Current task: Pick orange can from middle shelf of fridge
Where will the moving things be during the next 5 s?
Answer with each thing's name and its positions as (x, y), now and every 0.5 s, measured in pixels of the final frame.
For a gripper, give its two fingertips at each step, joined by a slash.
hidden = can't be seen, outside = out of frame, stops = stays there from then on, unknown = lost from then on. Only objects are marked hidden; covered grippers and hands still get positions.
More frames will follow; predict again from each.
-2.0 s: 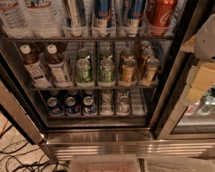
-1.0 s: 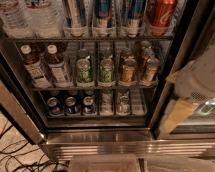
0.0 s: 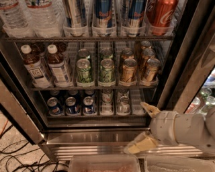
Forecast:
robot gripper: (125, 150)/(141, 103) (109, 139)/(131, 94) (101, 134)/(128, 91) (102, 135)/(135, 101) (102, 130)/(141, 100) (94, 108)/(139, 80) (81, 94)/(131, 71) (73, 103)/(123, 84) (75, 114)/(126, 100) (98, 117)/(148, 115) (106, 118)/(156, 119)

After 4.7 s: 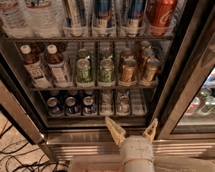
robot gripper: (106, 118)/(156, 119) (106, 118)/(156, 119) (108, 114)/(158, 114) (112, 107)/(162, 108) (116, 99)/(165, 102) (119, 97)/(168, 99) (123, 94)/(172, 96) (125, 92)/(174, 93) (128, 90)/(170, 91) (135, 88)/(163, 89) (147, 88)/(152, 87)

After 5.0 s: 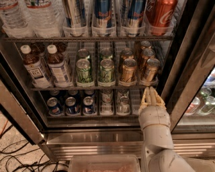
robot gripper: (147, 88)/(152, 87) (142, 87)/(157, 88) (139, 86)/(159, 86) (137, 83)/(159, 83) (135, 80)/(160, 81) (138, 76)/(160, 77) (140, 72)/(161, 73) (141, 69)/(162, 69) (141, 67)/(161, 67) stops

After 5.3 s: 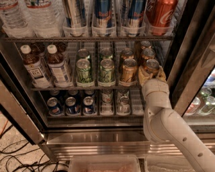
orange can: (149, 72) (150, 71) (150, 70) (155, 73) (159, 77) (158, 77) (144, 70) (147, 75) (140, 76) (131, 78) (125, 79)
orange can: (146, 61) (146, 62) (147, 63) (148, 66) (149, 69) (150, 71) (150, 71) hidden hidden (150, 71) (150, 71)
orange can: (143, 52) (144, 53) (144, 54) (145, 57) (146, 59) stops
robot gripper: (140, 67)/(161, 67) (140, 66)/(161, 65) (139, 66)/(163, 63) (144, 71)/(167, 65) (148, 76)/(172, 68) (146, 78)/(170, 67) (132, 72)/(154, 57) (136, 76)/(157, 60) (129, 78)/(149, 61) (120, 82)/(139, 63) (114, 84)/(132, 62)

